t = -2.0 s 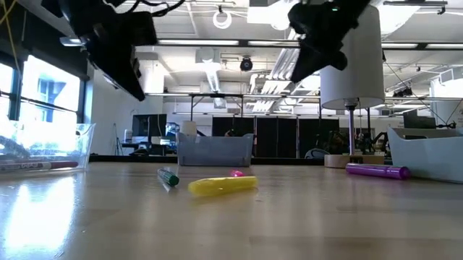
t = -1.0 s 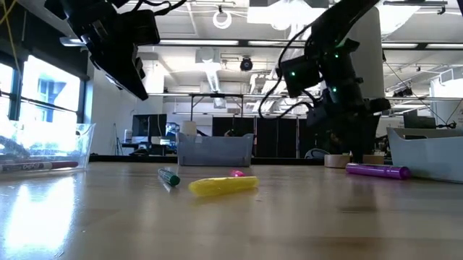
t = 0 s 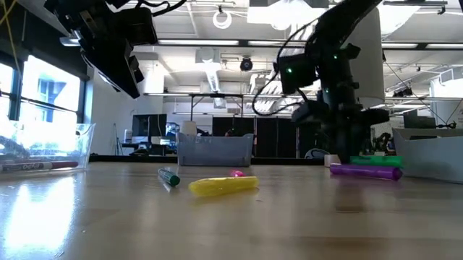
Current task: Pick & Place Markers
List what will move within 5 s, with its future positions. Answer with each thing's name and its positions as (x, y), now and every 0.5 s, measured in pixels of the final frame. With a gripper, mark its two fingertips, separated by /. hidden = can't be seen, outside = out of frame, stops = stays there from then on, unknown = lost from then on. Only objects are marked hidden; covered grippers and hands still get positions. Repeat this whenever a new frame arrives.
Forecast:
green highlighter: (376, 161) (306, 115) (252, 96) (223, 117) (205, 135) (201, 147) (197, 159) stops
purple highlighter: (366, 171) (338, 172) (312, 172) (288, 173) (276, 173) (283, 173) (291, 173) (296, 173) (310, 172) (327, 172) (344, 171)
robot's left gripper: (137, 95)/(137, 95) (135, 94)/(135, 94) (119, 104)/(119, 104) (132, 107)/(132, 107) (135, 108)/(135, 108) (136, 106)/(136, 106) (160, 104)/(162, 97) (189, 82)/(192, 75) (220, 93)/(229, 85) (228, 146)/(249, 138) (213, 193)/(233, 195)
robot's right gripper: (346, 166)/(350, 166) (306, 101)/(310, 102) (225, 58)/(228, 61) (202, 102)/(205, 103) (198, 110)/(204, 112) (218, 97)/(225, 99) (250, 77)/(250, 78) (310, 74)/(310, 74) (351, 75)/(351, 75) (357, 77)/(357, 77) (357, 75)/(357, 75)

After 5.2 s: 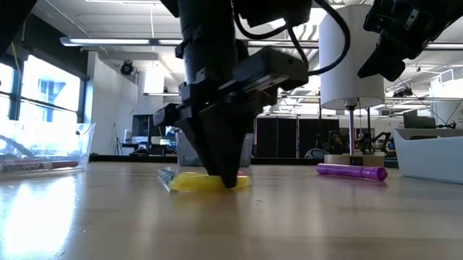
purple highlighter: (352, 171) (364, 171) (380, 171) (388, 170) stops
yellow pen: (210, 183) (248, 100) (181, 93) (204, 64) (225, 26) (221, 14) (222, 7) (240, 20) (258, 34) (336, 52) (433, 92)
robot's left gripper: (214, 200)/(219, 200) (261, 108)/(264, 106) (189, 98)/(189, 98) (222, 49)/(222, 47) (226, 28)/(226, 26) (224, 2)/(223, 0) outside (225, 5)/outside (222, 24)/(223, 16) (205, 36)/(206, 30) (197, 50)/(198, 44)
robot's right gripper: (358, 75)/(358, 75) (355, 70)/(355, 70) (348, 60)/(348, 60) (311, 50)/(311, 50) (243, 27)/(244, 29) (210, 5)/(216, 19) (211, 4)/(212, 8) (211, 6)/(213, 9) (224, 29)/(226, 32) (327, 60)/(329, 62) outside

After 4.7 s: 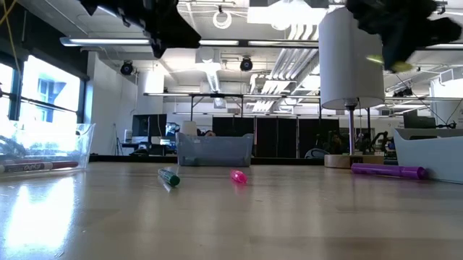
yellow pen: (389, 64) (462, 111) hidden hidden hidden hidden hidden hidden hidden hidden hidden
green-capped dry-erase marker: (168, 177) (168, 177) (168, 177) (168, 177) (168, 177) (168, 177) (168, 177) (181, 164) (165, 134) (125, 99) (49, 92)
robot's left gripper: (200, 44)/(201, 38) (197, 50)/(197, 44) (196, 51)/(196, 45) (190, 75)/(191, 68) (187, 90)/(173, 91) (188, 129)/(169, 131) (174, 173)/(152, 176) (158, 180)/(154, 180) (189, 116)/(188, 116) (133, 95)/(133, 94) (49, 91)/(50, 91)
robot's right gripper: (386, 71)/(390, 73) outside outside (448, 101)/outside (393, 73)/(404, 83) (398, 61)/(405, 73) (399, 61)/(406, 73) (393, 60)/(399, 71) (371, 52)/(376, 63) (344, 42)/(347, 51) (317, 55)/(321, 64)

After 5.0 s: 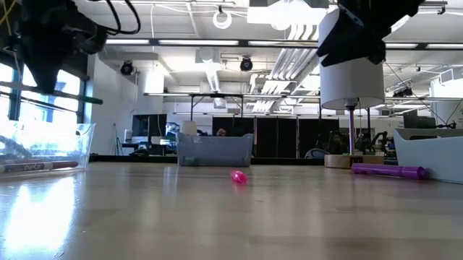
green-capped dry-erase marker: (49, 92) (29, 150) (29, 155) stops
pink pen: (239, 176) (239, 176) (239, 176) (239, 176) (239, 176) (239, 176) (239, 176) (250, 176) (311, 105) (446, 102) hidden
robot's left gripper: (49, 91)/(50, 91) (9, 118)/(14, 118) (38, 103)/(50, 99) (147, 55)/(148, 53) (133, 64)/(132, 64) (98, 55)/(98, 55) (90, 54)/(90, 54) (90, 55)/(90, 55) (95, 50)/(95, 50) (123, 52)/(123, 52) (140, 66)/(140, 66)
robot's right gripper: (317, 55)/(321, 64) (299, 52)/(303, 62) (298, 53)/(301, 64) (297, 48)/(299, 60) (254, 54)/(261, 62) (221, 115)/(240, 120) (223, 173)/(248, 174) (249, 196)/(252, 196) (295, 108)/(298, 109) (434, 105)/(437, 106) (446, 124)/outside

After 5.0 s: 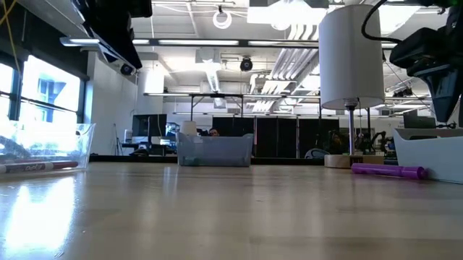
purple highlighter: (389, 170) (389, 170) (389, 170) (389, 170) (389, 170) (389, 170) (389, 170) (389, 170) (386, 166) (372, 159) (314, 143)
robot's left gripper: (140, 66)/(140, 66) (138, 67)/(138, 67) (144, 36)/(144, 36) (124, 54)/(124, 54) (114, 53)/(114, 53) (110, 66)/(110, 66) stops
robot's right gripper: (446, 124)/outside (420, 97)/(433, 102) (364, 55)/(365, 56) (347, 58)/(347, 58) (329, 87)/(329, 87) (340, 126)/(341, 126) (341, 145)/(349, 143) (355, 164)/(363, 161) (363, 176)/(370, 174) (352, 152)/(355, 152) (271, 55)/(274, 58)

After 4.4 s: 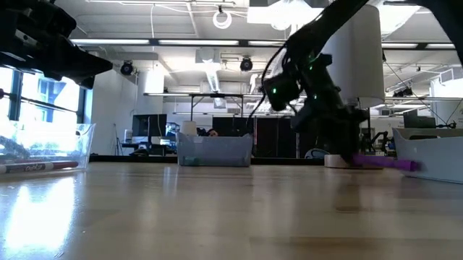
purple highlighter: (383, 162) (326, 146) (268, 131) (211, 116) (213, 139) (216, 162) stops
robot's right gripper: (355, 164)/(358, 163) (299, 80)/(303, 83) (221, 42)/(223, 45) (212, 96)/(216, 99) (210, 98)/(217, 102) (208, 74)/(211, 77) (225, 58)/(225, 58) (248, 77)/(248, 77) (317, 66)/(317, 66) (354, 49)/(354, 49) (371, 69)/(371, 69)

